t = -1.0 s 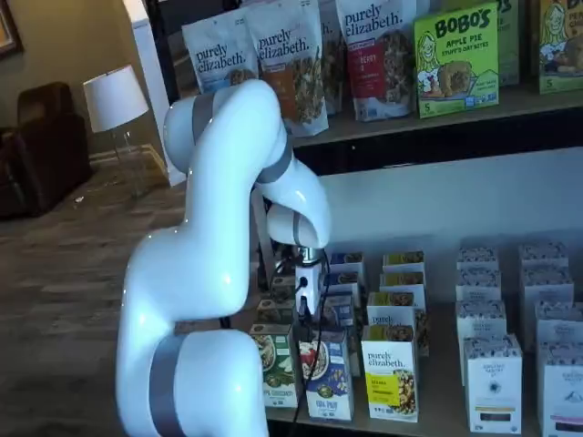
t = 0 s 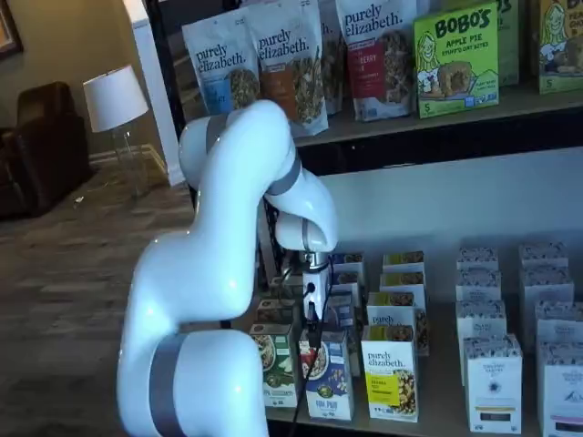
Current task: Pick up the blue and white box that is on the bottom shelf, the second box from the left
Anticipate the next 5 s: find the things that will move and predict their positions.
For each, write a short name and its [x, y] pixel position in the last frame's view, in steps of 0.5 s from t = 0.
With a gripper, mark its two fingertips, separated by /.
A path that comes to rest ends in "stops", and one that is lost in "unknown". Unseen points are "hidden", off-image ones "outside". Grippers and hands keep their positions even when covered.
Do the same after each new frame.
gripper: [315, 343]/[322, 320] [317, 344]/[324, 321] [318, 345]/[324, 323] [318, 342]/[325, 320] [320, 341]/[326, 319] [322, 348]/[329, 326] [324, 356]/[330, 334] [326, 362]/[332, 340] [325, 365]/[331, 342] [324, 365]/[329, 347] [322, 367]/[327, 349]

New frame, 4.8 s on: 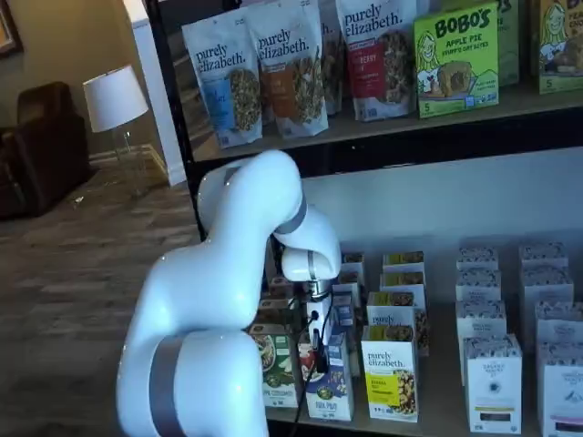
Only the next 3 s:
blue and white Flax Plus box: [326, 375] [326, 375] [325, 379] [324, 382] [320, 385] [316, 383] [312, 382]
gripper: [322, 367]/[328, 348] [322, 366]/[326, 351] [322, 367]/[326, 353] [320, 369]/[324, 354] [315, 369]/[319, 355] [311, 367]/[315, 352] [307, 364]/[312, 349]

